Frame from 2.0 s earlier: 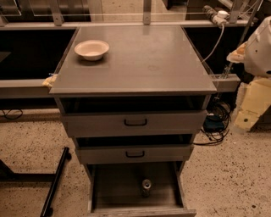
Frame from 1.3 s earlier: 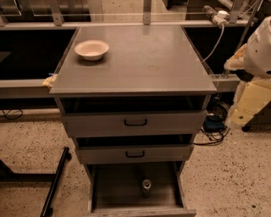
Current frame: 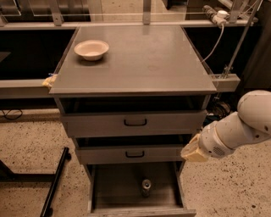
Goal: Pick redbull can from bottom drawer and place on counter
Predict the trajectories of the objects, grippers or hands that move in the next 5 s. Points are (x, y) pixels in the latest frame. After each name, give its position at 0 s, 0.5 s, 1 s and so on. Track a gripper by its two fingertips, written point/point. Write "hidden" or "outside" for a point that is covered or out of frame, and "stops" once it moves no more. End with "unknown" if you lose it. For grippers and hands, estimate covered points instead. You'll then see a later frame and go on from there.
robot gripper: (182, 152)/(182, 156) (181, 159)/(180, 163) (179, 166)/(179, 170) (173, 165)/(172, 168) (169, 172)/(169, 175) (167, 176)/(167, 179) (162, 180)/(162, 183) (161, 181)/(161, 184) (157, 181)/(157, 184) (154, 181)/(154, 184) (151, 176)/(150, 192)

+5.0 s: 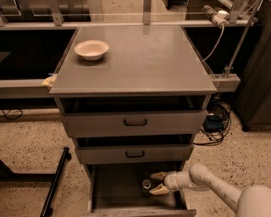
redbull can: (146, 188) (146, 188) (146, 188) (146, 188) (146, 188) (147, 188) (150, 186) (154, 180) (155, 176) (155, 173) (155, 170)
robot gripper: (151, 176)/(150, 192) (152, 169)/(150, 199) (149, 170)/(148, 200) (146, 174)/(145, 198) (144, 178)/(144, 194) (145, 179)/(145, 191) (148, 177)/(148, 189) (151, 170)/(151, 183) (152, 165)/(151, 178) (152, 161)/(151, 175) (152, 157)/(151, 172)

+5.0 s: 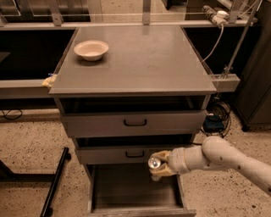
redbull can: (155, 170) (156, 161) (158, 154) (160, 145) (167, 124) (174, 102) (174, 98) (172, 79) (170, 58) (168, 44) (166, 44)
robot gripper: (152, 157)/(151, 172) (151, 146)/(151, 163) (152, 138)/(150, 155) (154, 128)/(152, 145) (161, 105)/(159, 121) (168, 82)/(165, 97) (168, 76)/(165, 92) (166, 60)/(164, 73) (165, 40)/(162, 52) (163, 27)/(160, 37) (163, 27)/(160, 35)

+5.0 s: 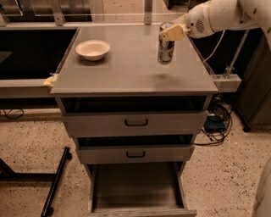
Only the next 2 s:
redbull can: (166, 44) (166, 50) (165, 56) (165, 61) (164, 61)
robot gripper: (163, 27)/(160, 35) (164, 33)/(161, 40) (163, 40)/(160, 47) (163, 45)/(160, 52) (163, 45)/(160, 52)

